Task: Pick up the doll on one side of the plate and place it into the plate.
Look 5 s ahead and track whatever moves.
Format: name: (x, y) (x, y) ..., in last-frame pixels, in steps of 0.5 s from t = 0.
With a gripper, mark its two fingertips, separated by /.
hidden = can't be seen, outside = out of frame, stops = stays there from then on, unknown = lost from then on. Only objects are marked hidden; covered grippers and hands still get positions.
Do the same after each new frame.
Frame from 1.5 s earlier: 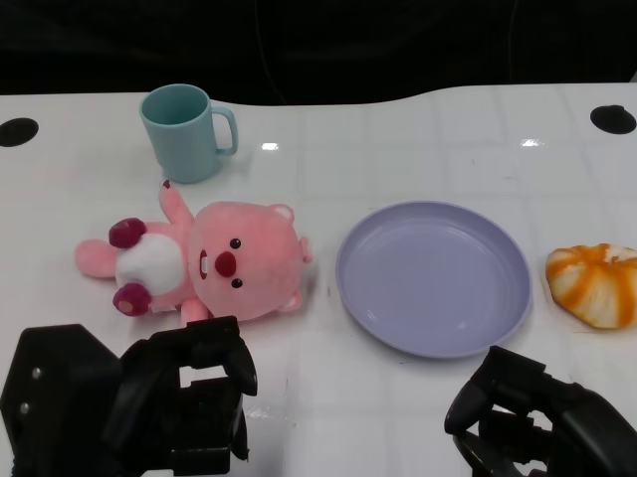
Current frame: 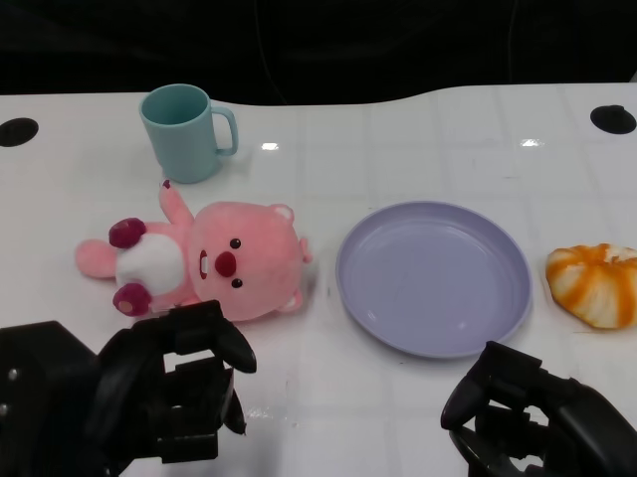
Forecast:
pink plush doll: (205, 260) (205, 260) (205, 260) (205, 260) (205, 260) (204, 259) (202, 252) (203, 254) (210, 264) (226, 249) (271, 222)
left gripper: (243, 432)/(253, 371) (252, 381)/(264, 306) (232, 348)/(243, 248) (205, 320)/(216, 192) (189, 310)/(200, 197) (176, 306)/(187, 217) (172, 294)/(182, 231) (173, 294)/(183, 235) (178, 302)/(190, 236) (191, 287)/(208, 214) (236, 260)/(256, 182)
right gripper: (451, 432)/(444, 426) (448, 434)/(441, 428) (453, 435)/(446, 429) (460, 437)/(452, 430) (459, 441)/(451, 435) (457, 446)/(449, 440) (457, 450)/(449, 443) (455, 452)/(448, 445) (454, 450)/(447, 443) (452, 448)/(445, 441) (447, 446)/(440, 439)

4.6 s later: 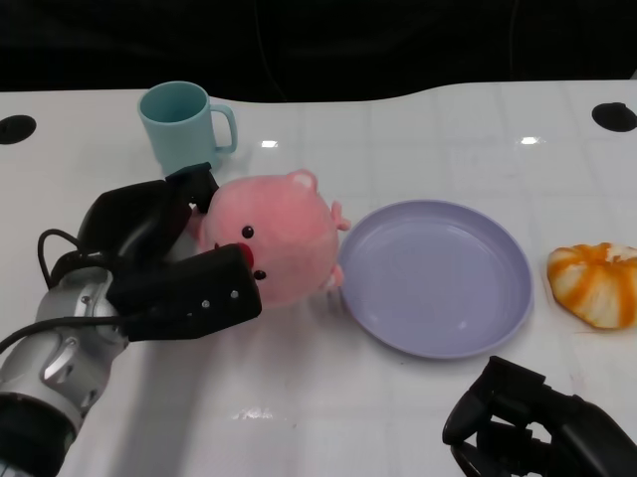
pink plush doll: (230, 244) (281, 216) (359, 217) (414, 243) (427, 261) (425, 271) (423, 277) stops
left gripper: (194, 282)/(212, 209) (246, 254)/(267, 176) (326, 253)/(346, 177) (378, 272)/(397, 199) (394, 273)/(412, 185) (398, 259)/(415, 148) (381, 255)/(395, 133) (331, 280)/(348, 192) (291, 337)/(316, 289) (269, 410)/(289, 354) (252, 469)/(267, 406)
right gripper: (452, 447)/(445, 440) (445, 446)/(438, 439) (438, 451)/(431, 444) (431, 457)/(424, 450) (430, 457)/(423, 450) (436, 455)/(428, 448) (441, 453)/(433, 446) (446, 452)/(439, 445) (448, 451)/(441, 444) stops

